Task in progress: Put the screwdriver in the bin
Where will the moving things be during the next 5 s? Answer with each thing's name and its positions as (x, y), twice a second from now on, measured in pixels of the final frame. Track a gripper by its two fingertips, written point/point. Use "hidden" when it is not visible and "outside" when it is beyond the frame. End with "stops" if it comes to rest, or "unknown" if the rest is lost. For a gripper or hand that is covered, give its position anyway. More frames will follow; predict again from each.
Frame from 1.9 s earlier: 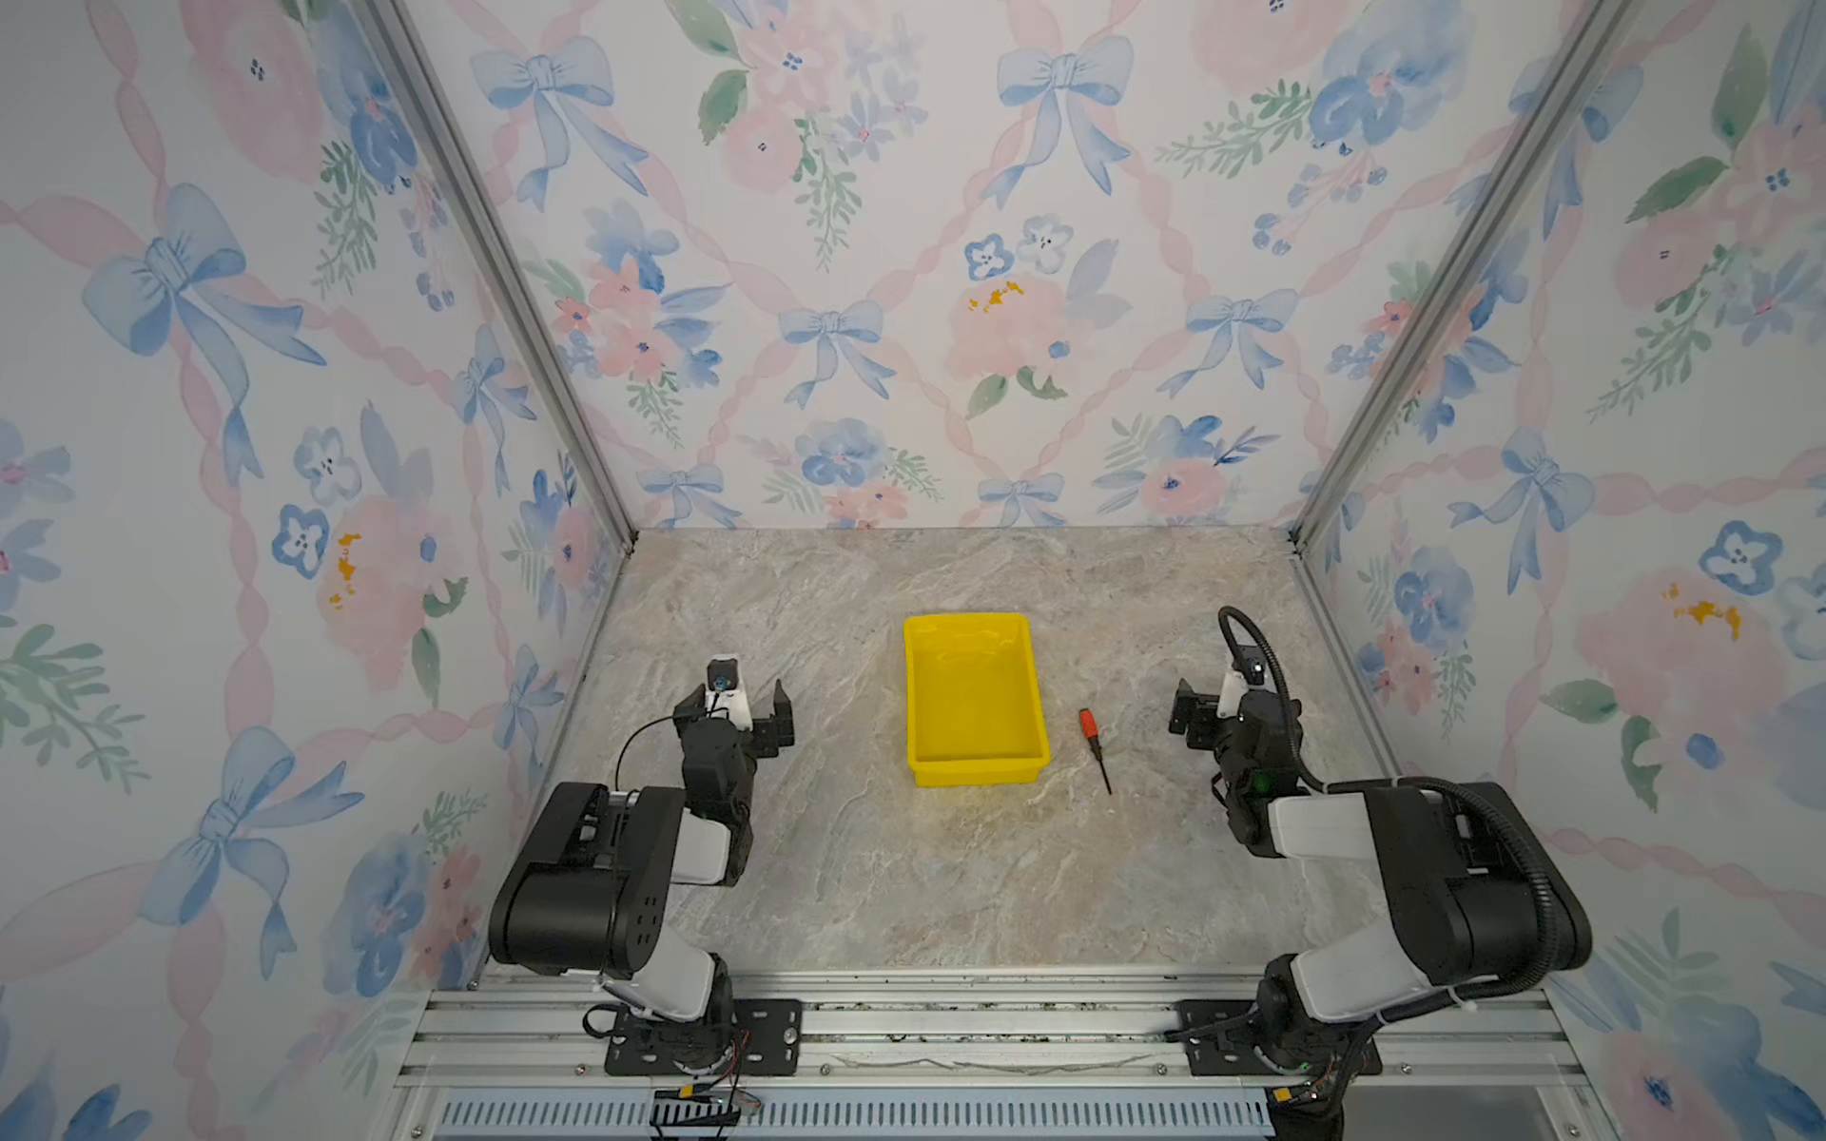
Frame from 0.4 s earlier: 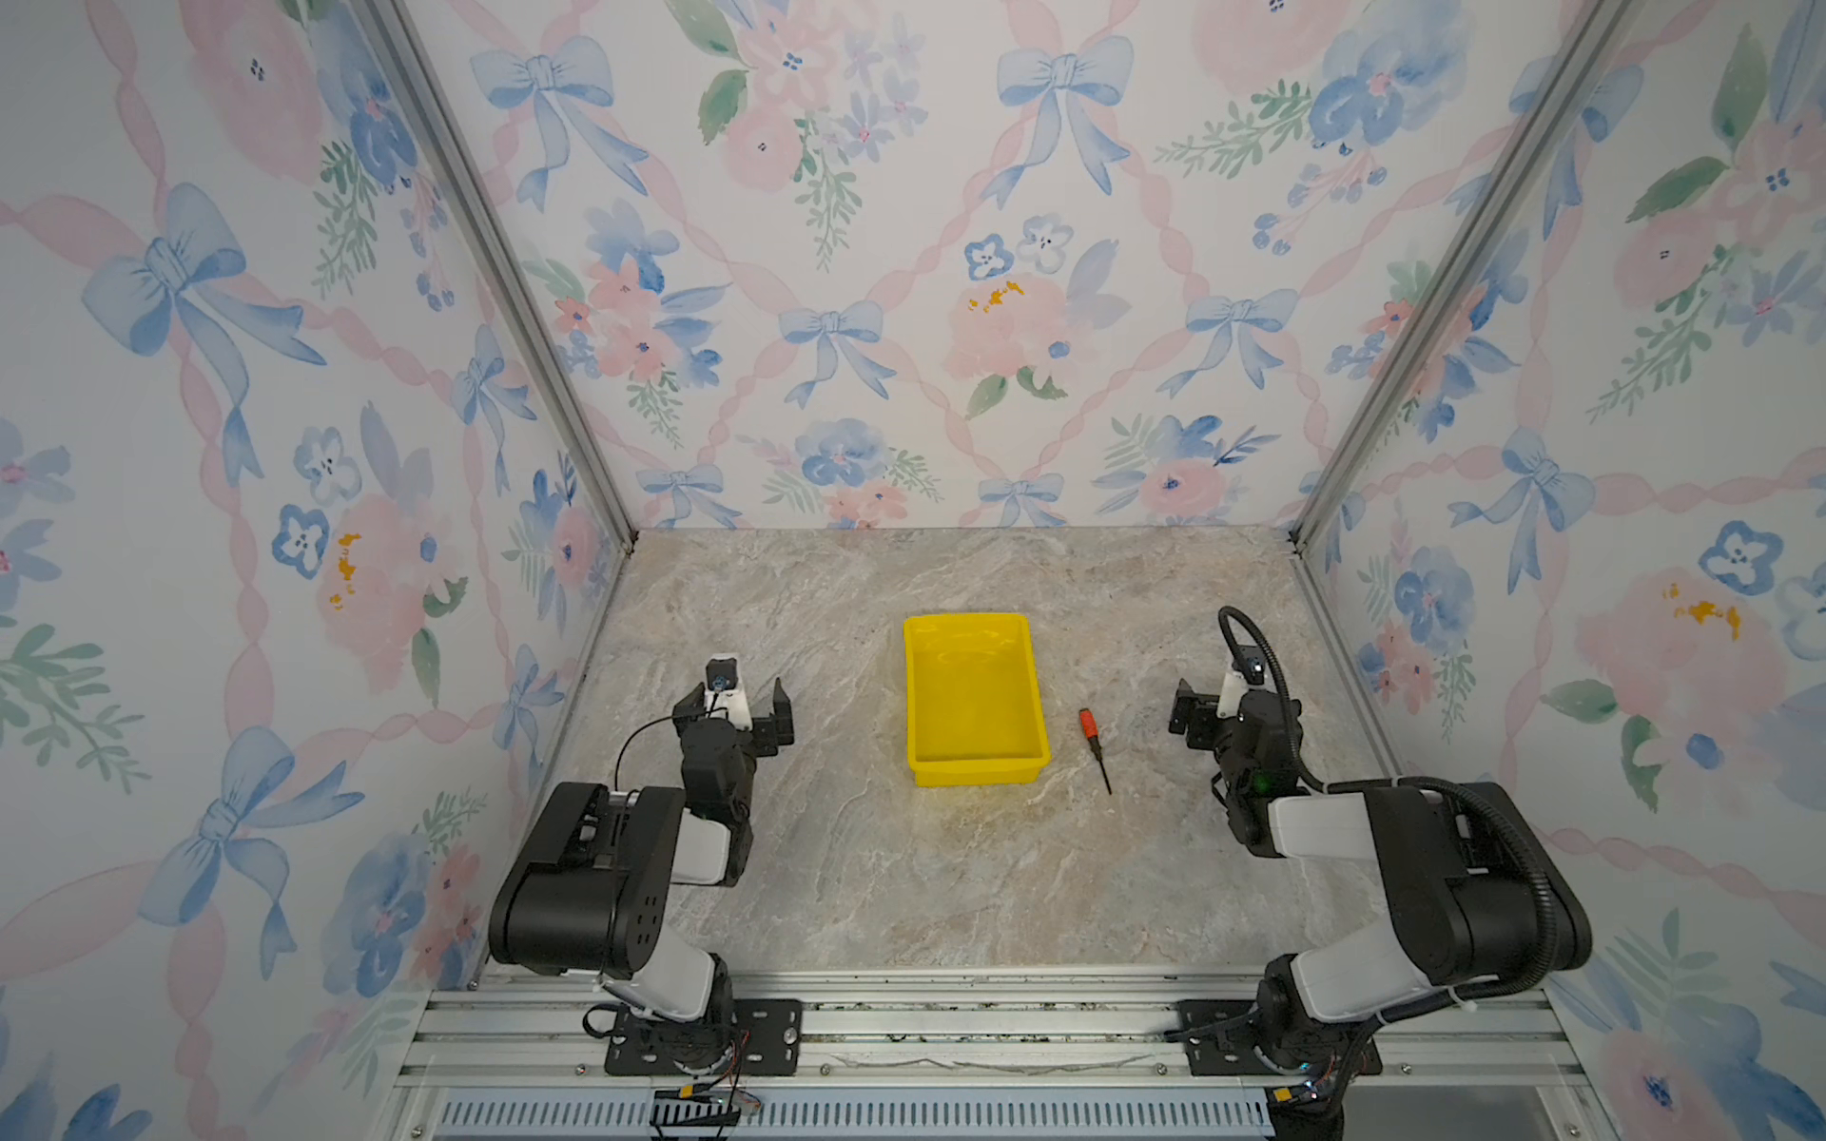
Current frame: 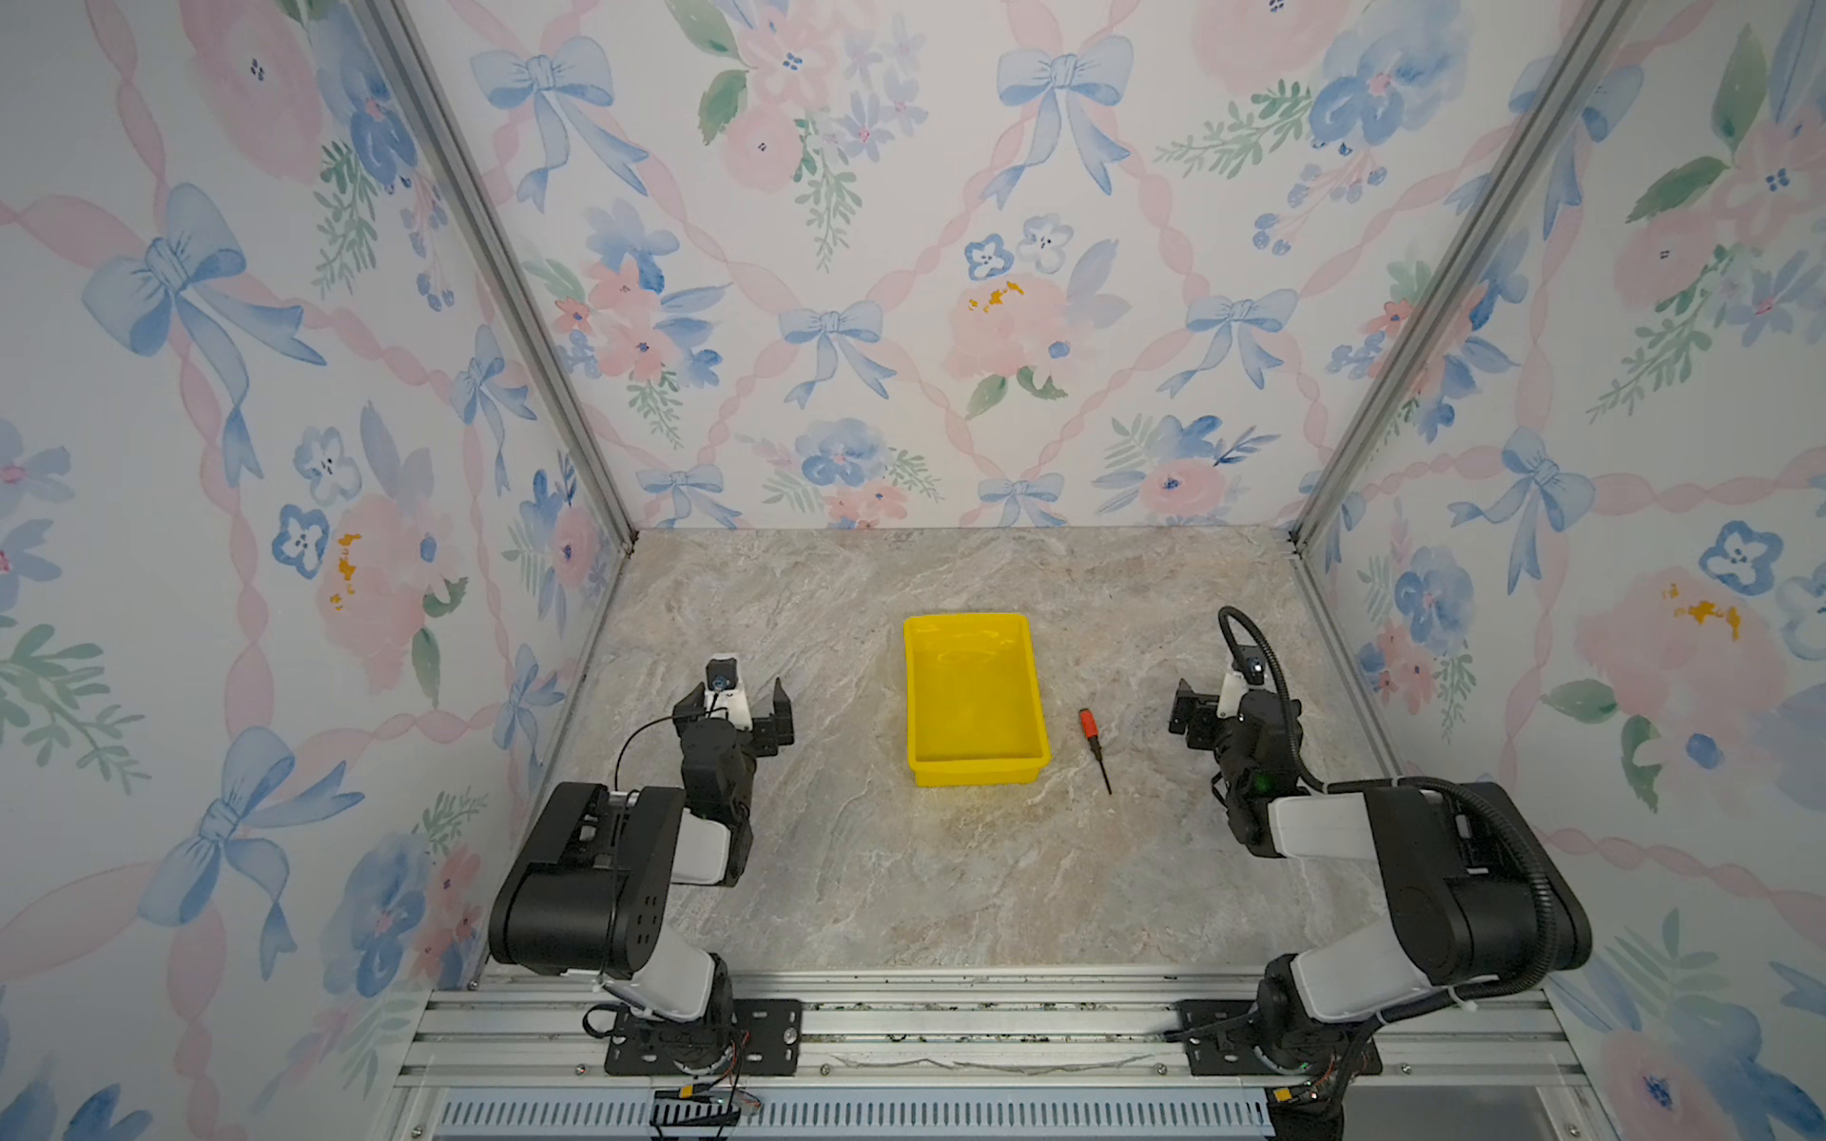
orange-handled screwdriver: (1093, 747) (1093, 747) (1093, 747) (1093, 747) (1093, 747) (1093, 747) (1093, 747) (1096, 747) (1096, 741) (1047, 700) (990, 682)
robot's left gripper: (708, 686)/(779, 683) (707, 686)/(779, 684) (698, 675)/(772, 672) (723, 661)/(795, 657) (806, 677)/(873, 683) (882, 701)/(940, 733) (935, 718)/(986, 768) (940, 725)/(991, 777) (930, 719)/(984, 769) (883, 701)/(942, 742) (871, 713)/(930, 753)
robot's right gripper: (1181, 683)/(1250, 690) (1190, 683)/(1261, 692) (1202, 654)/(1277, 663) (1196, 642)/(1270, 664) (1118, 680)/(1187, 693) (1080, 704)/(1137, 714) (1076, 717)/(1116, 722) (1081, 720)/(1100, 722) (1085, 720)/(1095, 721) (1043, 663)/(1055, 663) (975, 639)/(986, 640)

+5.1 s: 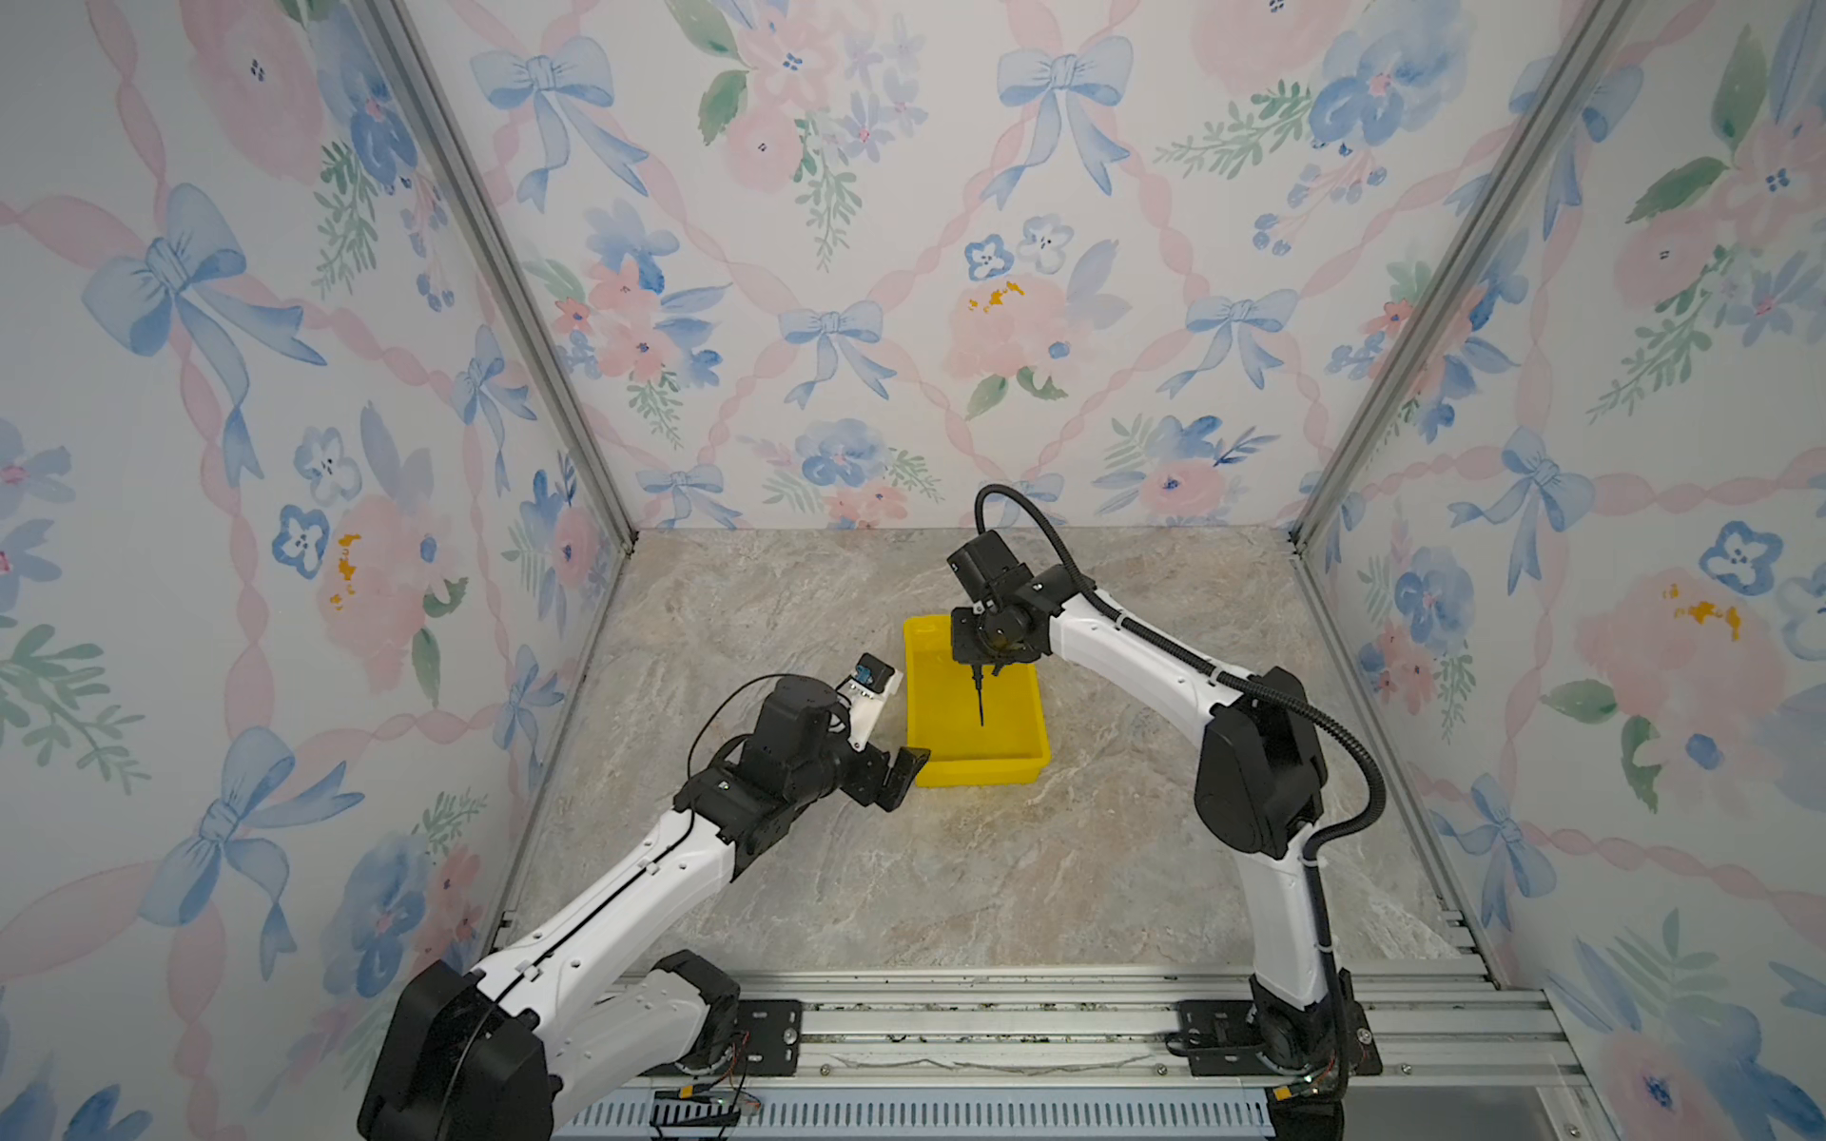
robot's left gripper: (866, 715)/(926, 754) (862, 718)/(922, 756) (860, 717)/(920, 754) (861, 715)/(921, 753) (858, 712)/(920, 750) (843, 704)/(908, 738) (791, 706)/(864, 726) (715, 715)/(792, 714) (703, 718)/(775, 715) (696, 692)/(768, 686) (706, 693)/(777, 690)
robot's right gripper: (969, 644)/(979, 645) (961, 658)/(972, 658) (960, 670)/(970, 670) (959, 674)/(969, 675) (954, 672)/(980, 672) (958, 631)/(1007, 630) (1052, 657)/(1126, 653) (1200, 698)/(1280, 717) (1201, 734)/(1279, 743) (1192, 717)/(1266, 724) (1184, 692)/(1255, 698)

